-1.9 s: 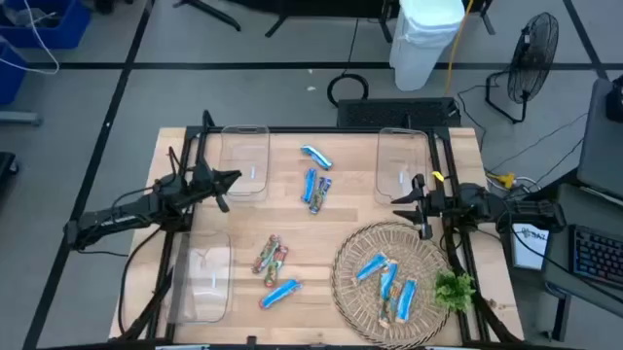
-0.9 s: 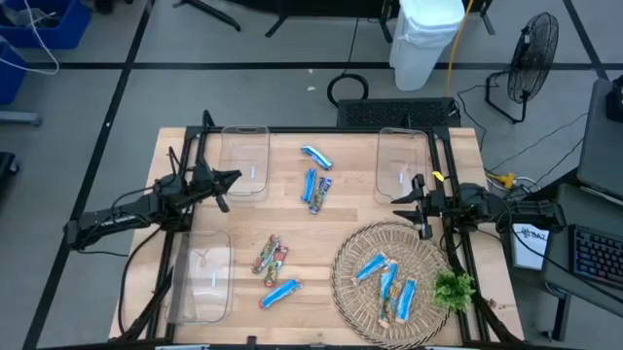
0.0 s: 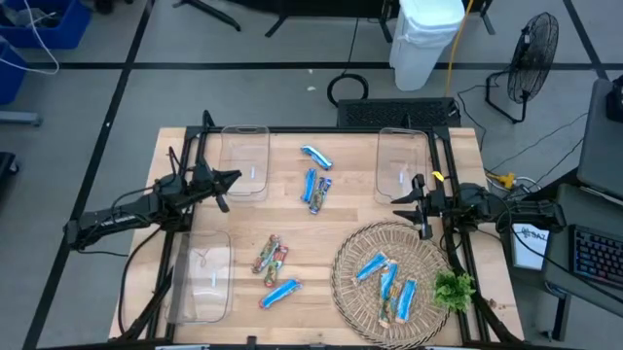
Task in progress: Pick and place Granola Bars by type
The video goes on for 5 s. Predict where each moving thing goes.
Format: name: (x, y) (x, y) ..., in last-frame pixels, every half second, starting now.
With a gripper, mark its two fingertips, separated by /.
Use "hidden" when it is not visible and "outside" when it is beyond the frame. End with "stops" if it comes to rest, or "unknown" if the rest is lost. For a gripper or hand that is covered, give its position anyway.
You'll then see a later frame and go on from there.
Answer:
robot's left gripper: (240, 171)/(241, 173) (240, 171)/(241, 173) (240, 171)/(241, 173) (240, 171)/(241, 173) (240, 171)/(241, 173) (240, 171)/(241, 173) (240, 171)/(240, 172) (247, 171)/(248, 173) (299, 149)/(304, 166) (314, 158)/(318, 174) (325, 145)/(324, 160)
robot's right gripper: (393, 211)/(392, 203) (393, 211)/(392, 203) (393, 211)/(392, 203) (393, 211)/(392, 203) (393, 211)/(392, 203) (393, 210)/(392, 202) (395, 208)/(395, 200) (397, 206)/(396, 198) (396, 195)/(397, 187) stops

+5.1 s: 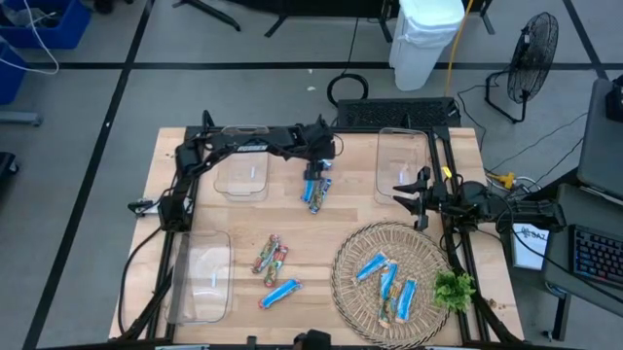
blue granola bar: (316, 157) (316, 157) (315, 157) hidden hidden (259, 167) (242, 149) (235, 140) (235, 138) hidden (250, 166)
robot's left gripper: (323, 148)/(322, 163) (315, 151)/(315, 165) (311, 151)/(311, 155) (327, 161)/(327, 161) (304, 187)/(304, 187) (256, 165)/(256, 165) (236, 145)/(236, 145) (234, 138)/(234, 138) (247, 151)/(247, 151) (243, 152)/(245, 153) (258, 151)/(261, 153)

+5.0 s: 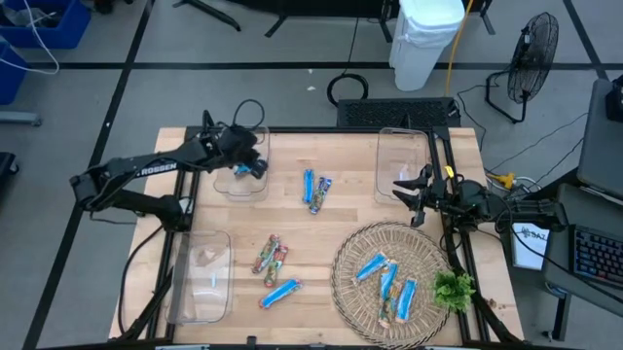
blue granola bar: (309, 186) (309, 186) hidden hidden hidden hidden hidden hidden (311, 177) (289, 163) (257, 157)
robot's left gripper: (258, 151)/(261, 153) (308, 179)/(309, 183) (325, 196)/(325, 196) (314, 192)/(314, 193) (304, 190)/(304, 191) (298, 178)/(302, 187) (297, 181)/(302, 190) (298, 184)/(299, 187) (301, 178)/(301, 178) (284, 167)/(284, 168) (257, 164)/(257, 164)

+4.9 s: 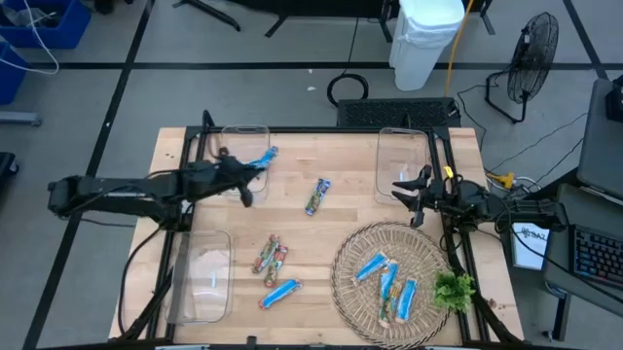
blue granola bar: (263, 159) (238, 150) (238, 153) (230, 156) (236, 162) (236, 162) (238, 169) (239, 175) stops
robot's left gripper: (263, 166)/(263, 166) (236, 153)/(236, 154) (242, 166)/(242, 166) (230, 165)/(230, 165) (233, 169)/(235, 169) (234, 169)/(235, 169) (234, 168)/(236, 168) (233, 167)/(237, 169) (239, 162)/(245, 165) (303, 175)/(305, 181) (327, 195)/(328, 199)

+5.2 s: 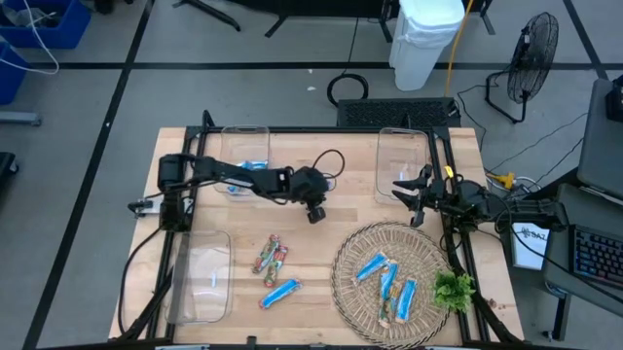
granola bar in purple printed wrapper: hidden (313, 195) hidden hidden hidden hidden (309, 187) (308, 183) (268, 157) (254, 151) (247, 149)
robot's left gripper: (324, 196)/(325, 198) (308, 201)/(308, 202) (293, 193)/(293, 194) (289, 186)/(292, 192) (287, 185)/(291, 193) (290, 189)/(290, 190) (306, 184)/(306, 184) (306, 182)/(307, 182) (274, 159)/(274, 159) (242, 147)/(242, 147) (245, 149)/(245, 150)

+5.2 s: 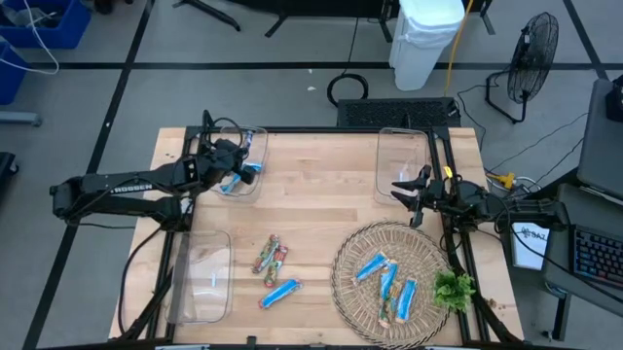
granola bar in purple printed wrapper: (244, 149) (244, 149) (244, 149) (244, 149) (244, 149) (247, 155) (251, 166) (255, 176) stops
robot's left gripper: (245, 149)/(245, 150) (245, 149)/(246, 150) (245, 150)/(245, 150) (245, 150)/(245, 150) (245, 150)/(245, 150) (244, 149)/(246, 151) (246, 151)/(247, 151) (280, 211)/(280, 211) (275, 253)/(275, 253) (265, 253)/(270, 258) (264, 248)/(271, 255)

